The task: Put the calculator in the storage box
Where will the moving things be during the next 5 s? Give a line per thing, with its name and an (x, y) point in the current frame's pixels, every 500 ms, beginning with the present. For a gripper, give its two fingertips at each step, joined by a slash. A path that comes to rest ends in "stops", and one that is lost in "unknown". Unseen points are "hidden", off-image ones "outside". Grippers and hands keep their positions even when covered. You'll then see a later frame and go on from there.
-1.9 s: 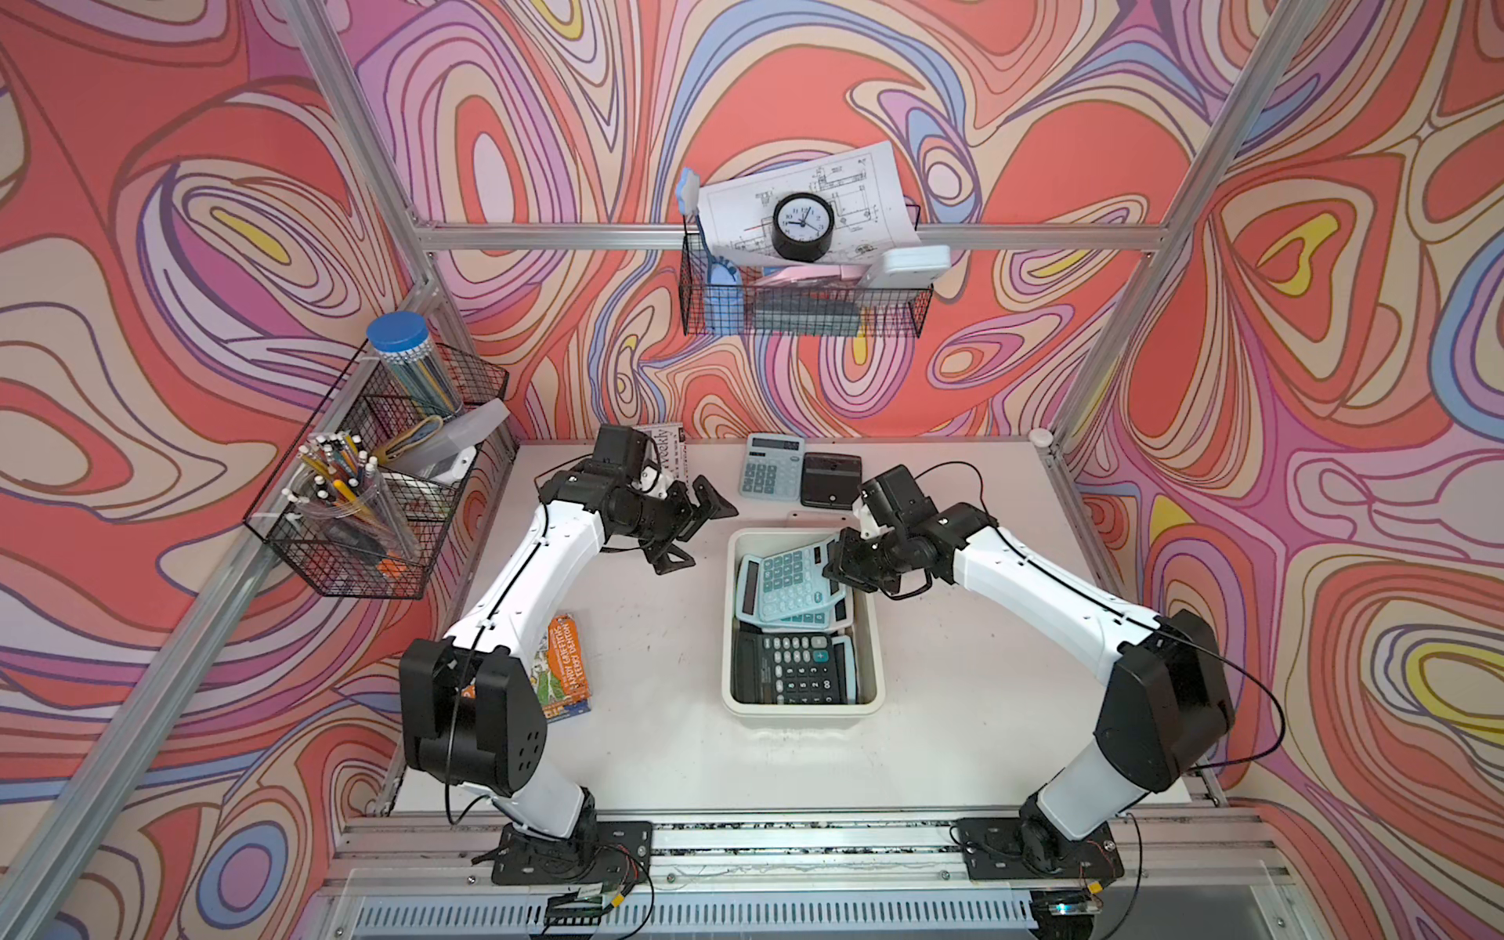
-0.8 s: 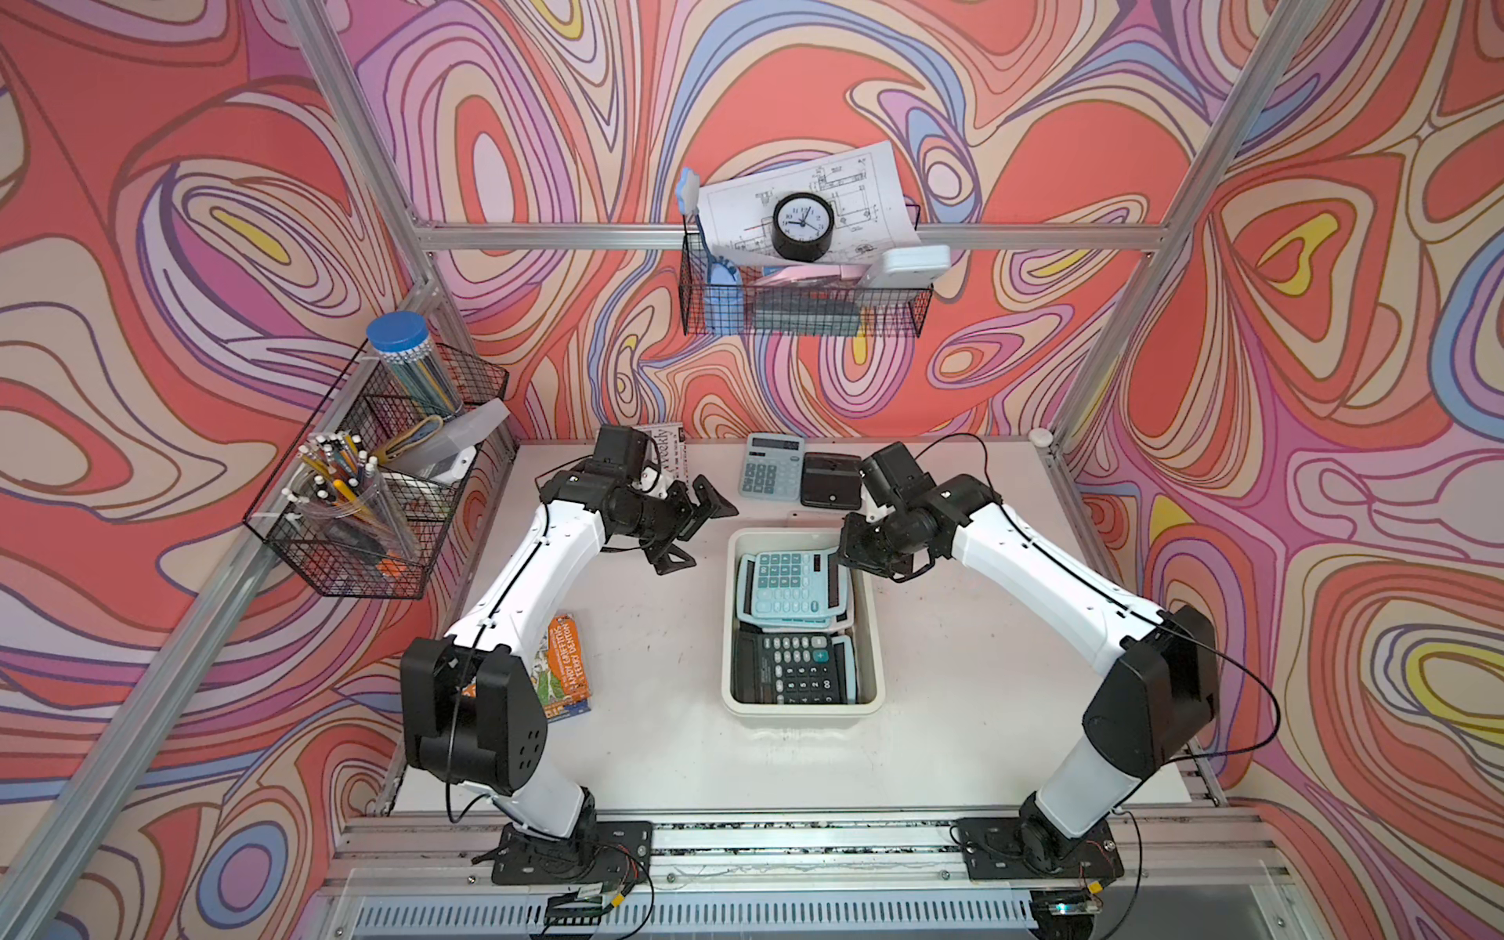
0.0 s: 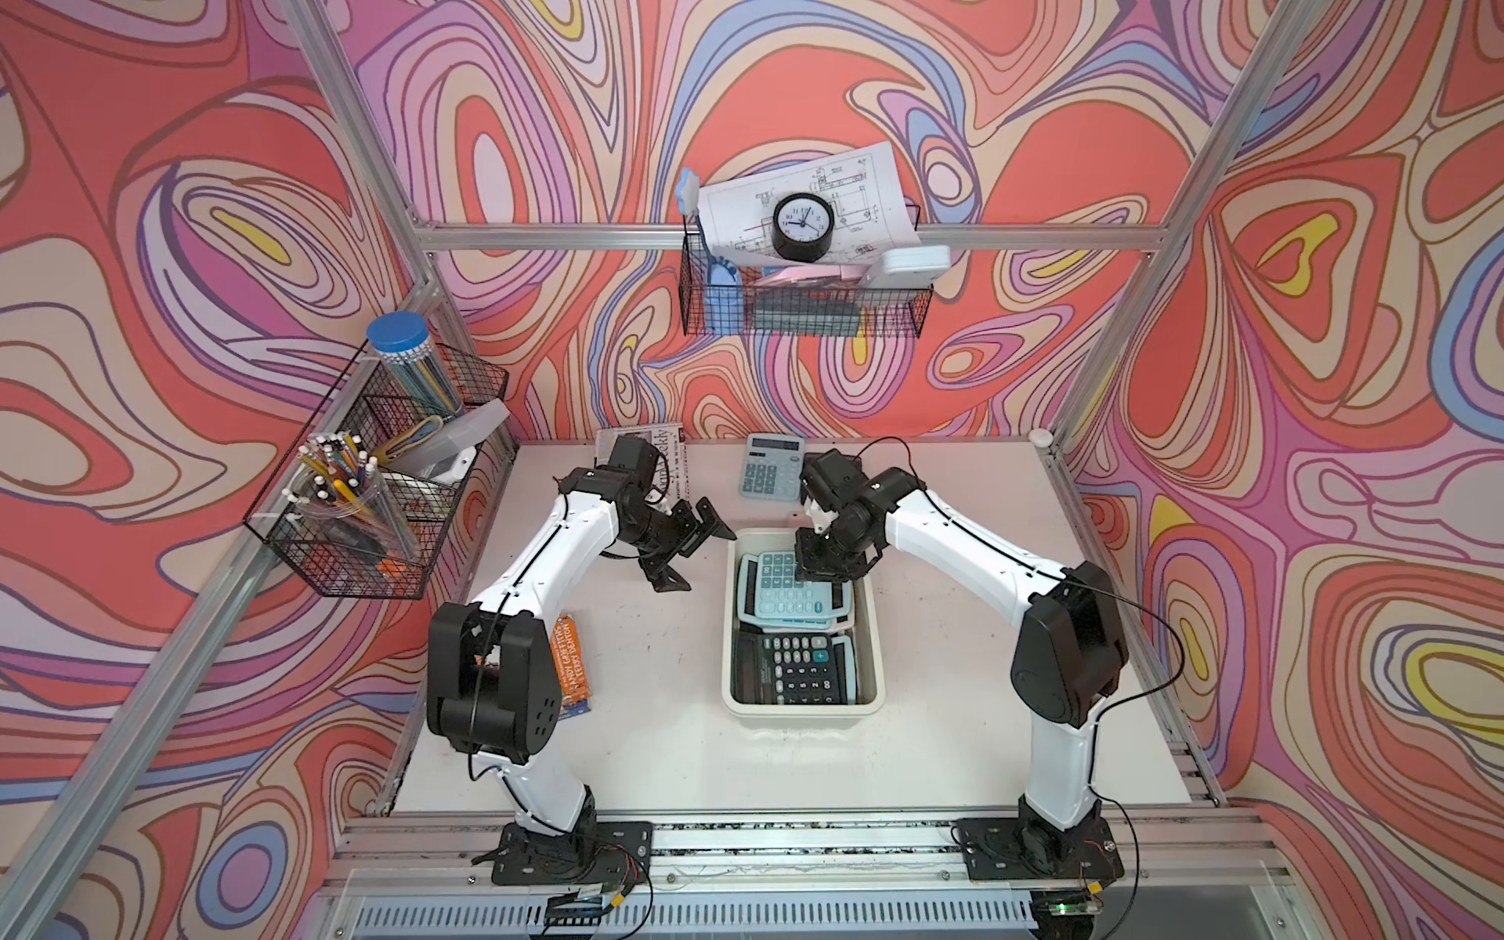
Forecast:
left gripper: (733, 536)/(691, 587) (736, 526)/(692, 577) (740, 489)/(699, 537) (751, 464)/(713, 505) (756, 467)/(720, 505) (762, 471)/(726, 505) (769, 472)/(736, 505) (779, 472)/(749, 503) (787, 481)/(761, 513) (774, 478)/(745, 508) (767, 471)/(739, 498)
right gripper: (799, 569)/(825, 578) (809, 564)/(839, 572) (804, 496)/(838, 512) (846, 459)/(865, 485) (824, 462)/(840, 488) (801, 464)/(816, 492) (791, 468)/(805, 494) stops

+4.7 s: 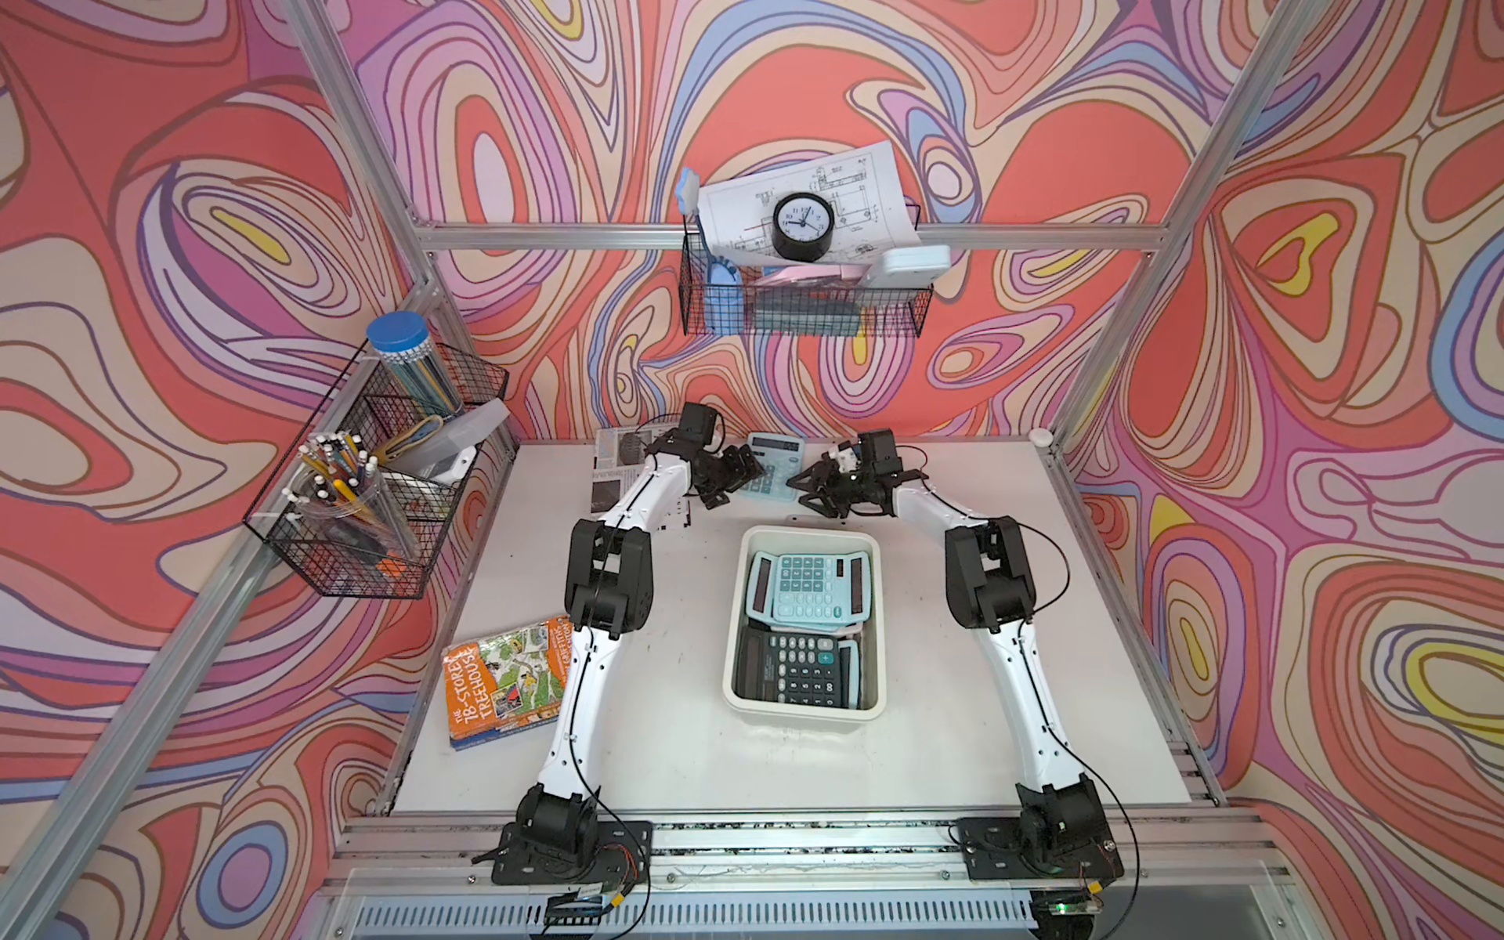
light blue calculator: (775, 468) (777, 465) (778, 463) (778, 462) (782, 460) (790, 455) (799, 450) (789, 441) (775, 432) (760, 423) (751, 421)
black calculator: (839, 477) (840, 477) (842, 476) (844, 475) (845, 475) (852, 475) (868, 469) stops
left gripper: (764, 472)/(731, 501) (770, 471)/(744, 496) (766, 468)/(744, 492) (761, 467)/(742, 489) (777, 469)/(763, 488) (770, 452)/(748, 483) (761, 434)/(732, 469) (754, 431)/(729, 470) (748, 433)/(730, 475) (742, 434)/(731, 481) (744, 435)/(736, 469)
right gripper: (787, 482)/(801, 501) (787, 476)/(801, 495) (793, 470)/(807, 490) (799, 468)/(809, 486) (789, 468)/(796, 486) (795, 468)/(802, 482) (806, 462)/(813, 476) (798, 454)/(803, 468) (784, 445)/(787, 461) (771, 436)/(772, 453) (761, 435)/(763, 451)

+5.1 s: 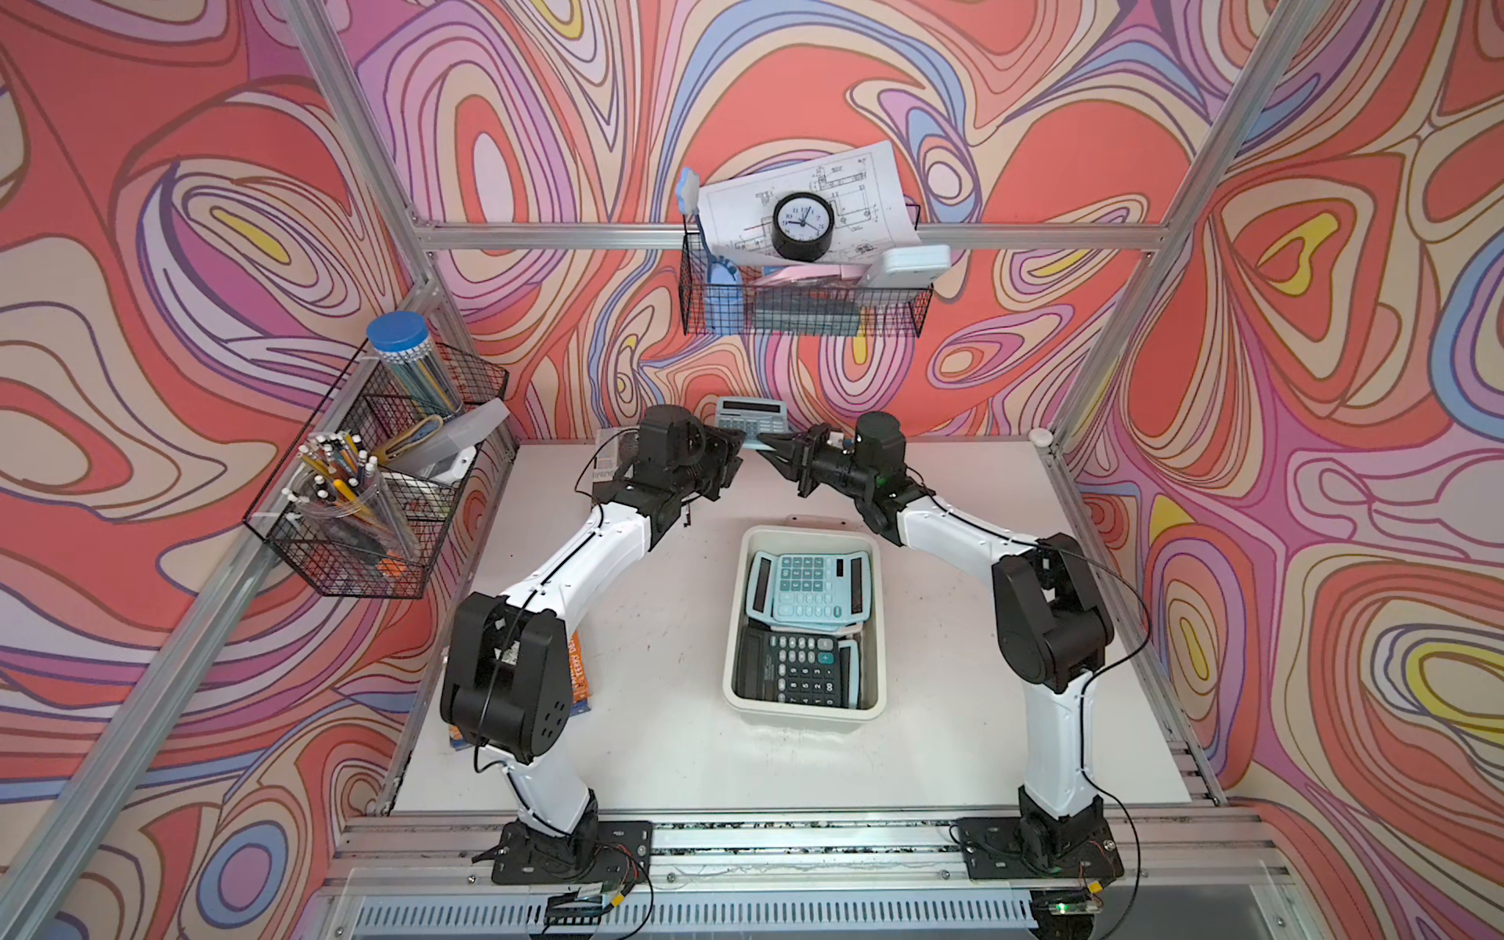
light blue calculator: (750, 421) (752, 414) (747, 437) (765, 472) (791, 495) (815, 500) (818, 504) (819, 503) (822, 517) (817, 569) (799, 642)
left gripper: (745, 435)/(738, 465) (745, 430)/(738, 446) (726, 442)/(724, 454) (736, 471)/(733, 484) (757, 491)/(752, 505) (780, 495)/(775, 509) (783, 499)/(778, 511) (785, 498)/(778, 512) (767, 482)/(755, 513) (730, 468)/(709, 523) (703, 475)/(677, 543)
right gripper: (759, 435)/(761, 451) (757, 428)/(757, 446) (778, 423)/(778, 470) (822, 436)/(835, 474) (846, 452)/(867, 489) (843, 464)/(862, 504) (839, 471)/(860, 499) (839, 481)/(854, 500) (848, 496)/(858, 510) (847, 542)/(856, 557) (827, 611)/(834, 627)

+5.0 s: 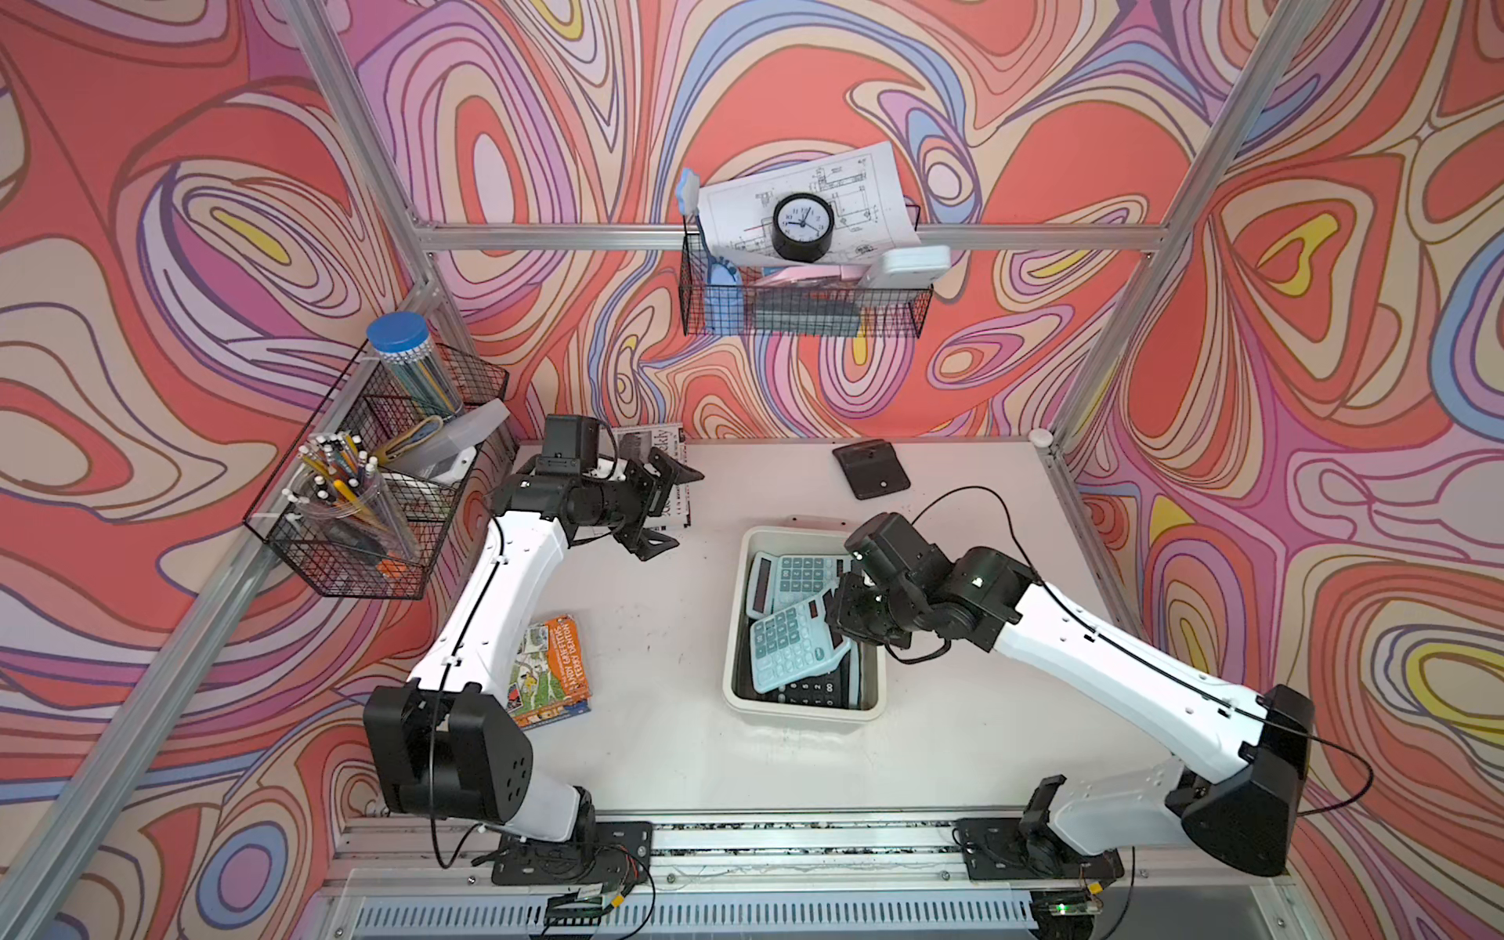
light blue calculator: (799, 642) (820, 658) stops
black calculator: (872, 468) (872, 468) (872, 468) (872, 468) (872, 468) (872, 468) (872, 468) (872, 468) (872, 468) (865, 468) (835, 470)
left gripper: (703, 475)/(677, 543) (703, 482)/(677, 550) (693, 479)/(670, 548) (693, 485)/(667, 551) (718, 504)/(682, 563) (749, 511)/(703, 561) (752, 484)/(710, 531) (768, 465)/(737, 512) (785, 446)/(764, 493) stops
right gripper: (827, 611)/(834, 627) (841, 630)/(848, 649) (851, 630)/(855, 651) (859, 598)/(875, 639) (878, 550)/(915, 586) (895, 491)/(931, 533) (893, 456)/(919, 498) (899, 441)/(916, 479) (905, 425)/(914, 461) (884, 432)/(896, 465) (853, 443)/(866, 474)

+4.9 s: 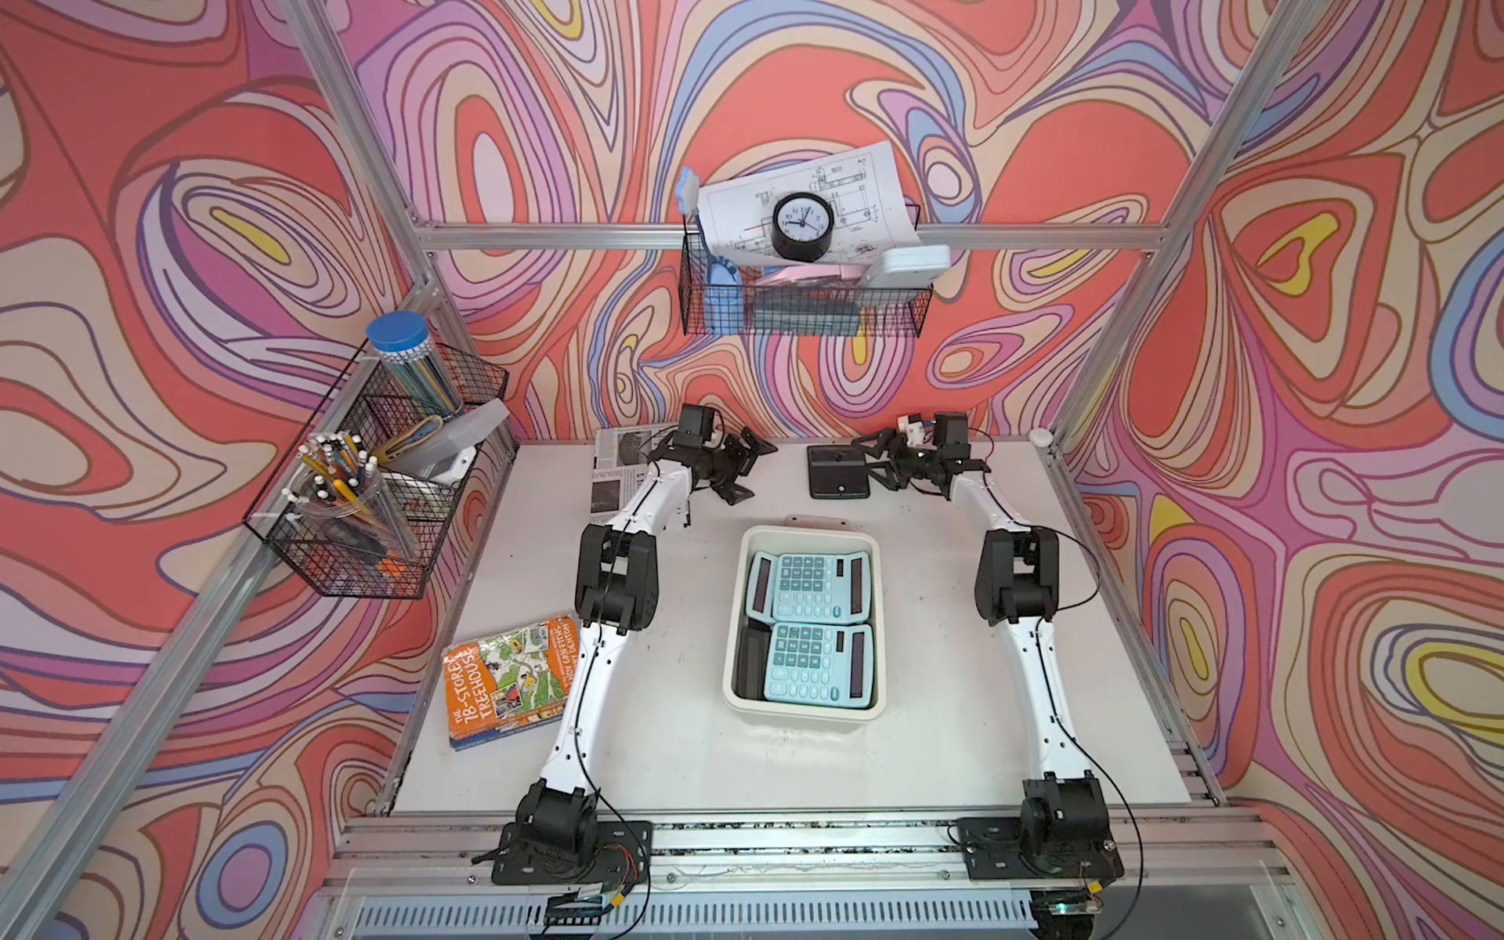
black calculator: (839, 470) (818, 472) (820, 470) (820, 473) (826, 478) (856, 472) (891, 457) (858, 469) (808, 488) (768, 504) (764, 511)
left gripper: (775, 449)/(752, 493) (778, 442)/(761, 482) (791, 455)/(780, 485) (793, 463)/(781, 494) (790, 457)/(770, 497) (782, 436)/(751, 486) (767, 440)/(727, 494) (759, 437)/(719, 496) (752, 432)/(717, 496) (746, 433)/(715, 497) (739, 458)/(717, 501)
right gripper: (855, 442)/(869, 472) (841, 449)/(851, 479) (843, 458)/(847, 487) (833, 470)/(842, 493) (831, 480)/(844, 497) (861, 472)/(870, 487) (897, 457)/(905, 471) (856, 467)/(863, 481) (796, 483)/(803, 497) (748, 498)/(755, 512) (749, 508)/(755, 523)

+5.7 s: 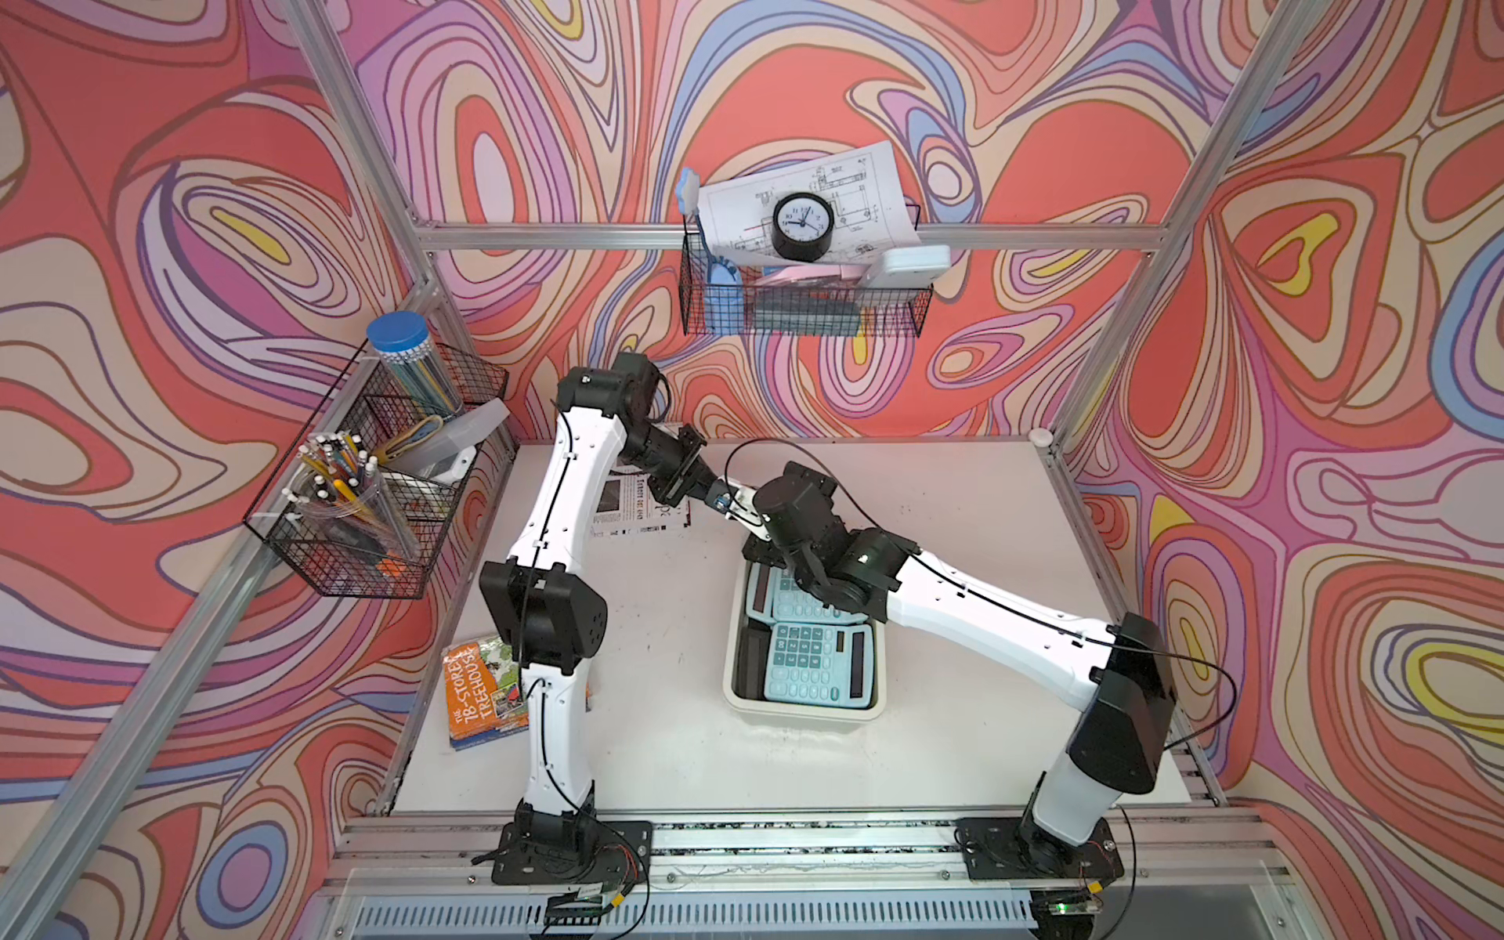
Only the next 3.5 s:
black calculator: (759, 519) (747, 491) (744, 467) (773, 466) (794, 467) (795, 470) (792, 491) (803, 528)
left gripper: (729, 493)/(719, 508) (721, 474)/(714, 488) (720, 458)/(715, 472) (745, 459)/(742, 473) (768, 462)/(763, 474) (769, 465)/(766, 477) (765, 456)/(738, 500) (745, 465)/(708, 517)
right gripper: (752, 522)/(757, 538) (796, 479)/(804, 496) (832, 444)/(842, 466) (831, 444)/(843, 479) (828, 444)/(842, 475) (825, 452)/(838, 471) (821, 472)/(831, 485) (833, 505)/(841, 517)

